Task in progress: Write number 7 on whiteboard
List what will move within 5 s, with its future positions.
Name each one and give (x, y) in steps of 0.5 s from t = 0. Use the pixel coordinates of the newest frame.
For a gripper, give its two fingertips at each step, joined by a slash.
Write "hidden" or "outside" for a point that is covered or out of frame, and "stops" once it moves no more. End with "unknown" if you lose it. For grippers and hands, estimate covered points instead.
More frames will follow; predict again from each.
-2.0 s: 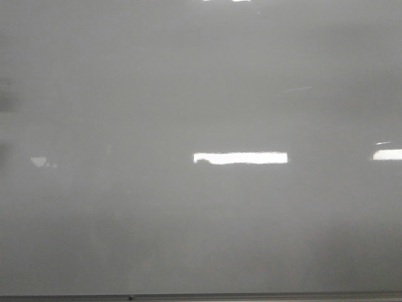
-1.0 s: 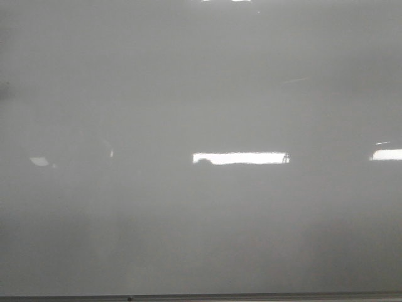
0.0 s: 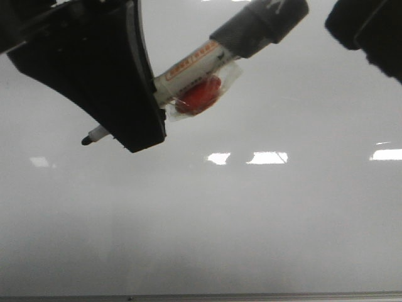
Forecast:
whiteboard marker with taped red piece: (197, 70) (202, 69) (206, 65) (267, 28) (312, 0) (298, 3) (282, 13) (294, 23) (296, 52) (281, 59) (274, 52)
left gripper: (148, 145)/(144, 125) (155, 145)/(151, 126) (159, 142)/(154, 123) outside outside outside outside outside outside outside outside
right gripper: (372, 57)/(338, 36) (282, 70)/(258, 45) (261, 55)/(244, 36) outside outside outside (302, 10)/(299, 2) (311, 21)/(307, 11) (314, 51)/(309, 40) (311, 58)/(302, 44) (319, 50)/(306, 34)

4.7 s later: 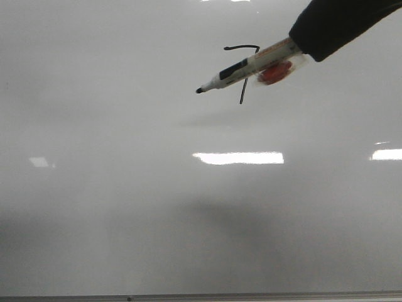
whiteboard marker with taped red piece: (273, 55) (275, 50) (277, 45) (279, 40) (256, 52) hidden hidden hidden hidden hidden hidden
left gripper: outside outside outside (239, 117)/(225, 101) (213, 125)/(202, 109) outside outside outside outside outside outside
right gripper: (309, 54)/(299, 39) (324, 48)/(310, 31) (340, 41)/(322, 22) (355, 35)/(333, 14) (394, 19)/(380, 5) outside outside outside outside outside outside

